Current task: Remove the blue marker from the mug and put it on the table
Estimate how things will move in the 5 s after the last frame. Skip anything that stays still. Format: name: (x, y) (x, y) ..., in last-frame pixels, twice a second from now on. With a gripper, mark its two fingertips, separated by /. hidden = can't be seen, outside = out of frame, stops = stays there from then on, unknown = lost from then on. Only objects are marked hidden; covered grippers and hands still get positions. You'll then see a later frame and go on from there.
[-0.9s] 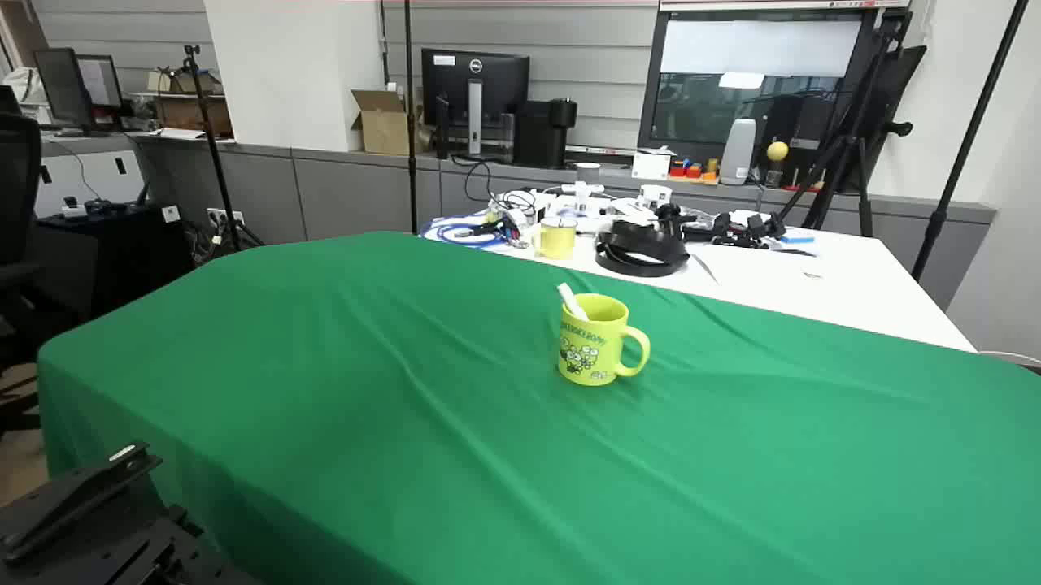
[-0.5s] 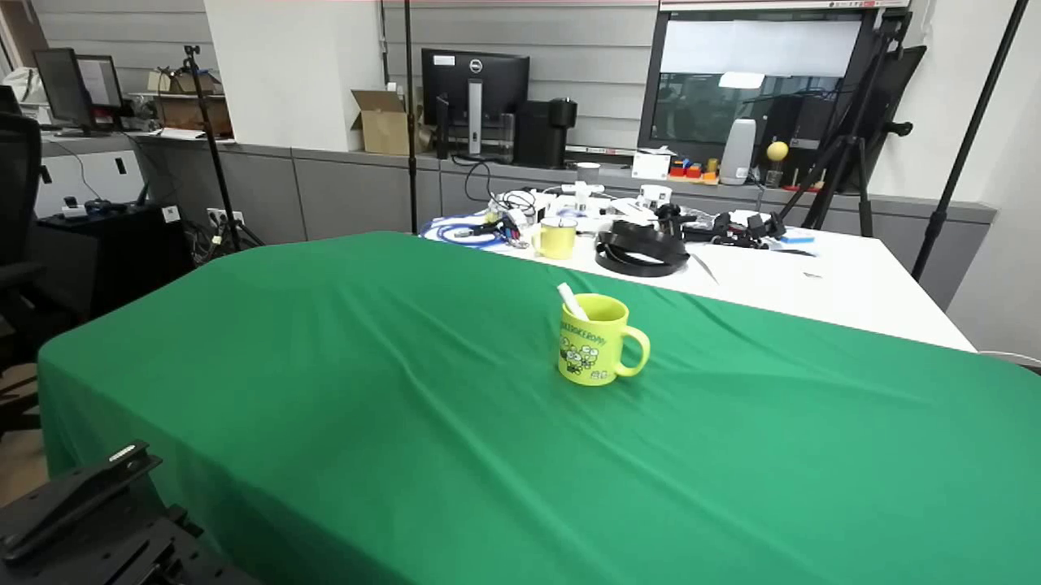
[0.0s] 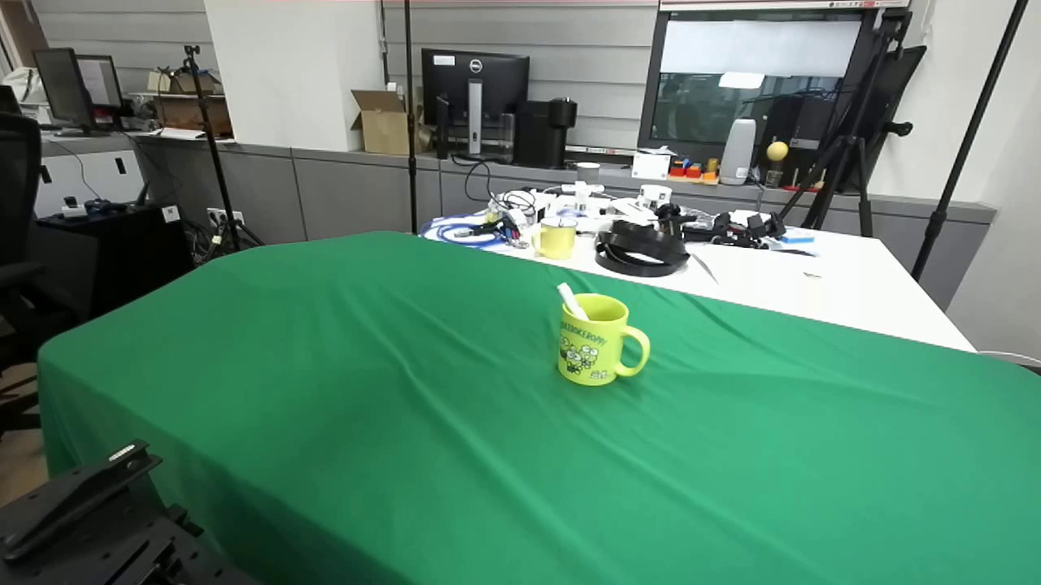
white marker with blue cap: (586, 322) (586, 322) (586, 322) (586, 322) (586, 322) (586, 322) (586, 322) (586, 322) (587, 322) (599, 301) (609, 271)
gripper: outside (572, 130)/(487, 136) (582, 156)/(516, 183) (612, 161)/(550, 198) (617, 164)/(555, 201) (613, 207)/(552, 238) (604, 251)/(543, 273) (592, 282)/(549, 293) (577, 294)/(563, 296) (585, 285)/(572, 287) (633, 249)/(618, 249)

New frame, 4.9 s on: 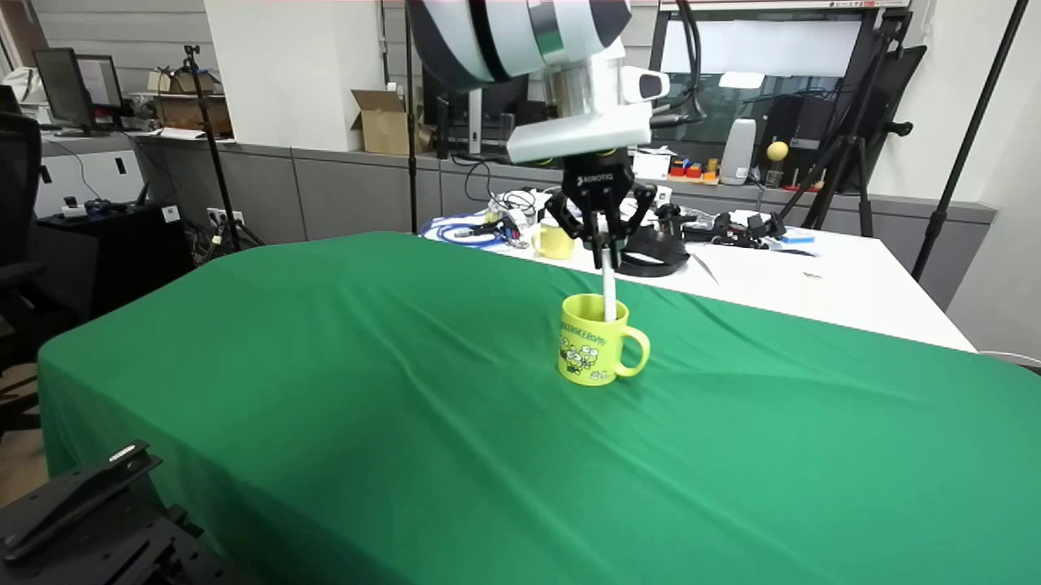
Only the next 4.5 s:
white marker with blue cap: (608, 283) (609, 239) (588, 217) (517, 252) (501, 270) (485, 287) (480, 298) (481, 308) (482, 318) (483, 322)
gripper: (615, 263)/(602, 263) (658, 198)/(644, 197) (601, 178)/(590, 173) (525, 253)/(515, 246) (496, 286)/(485, 282) (490, 288)/(479, 286) (484, 292)/(473, 291) (488, 306)/(477, 306) (488, 314)/(477, 314) (514, 289)/(480, 290)

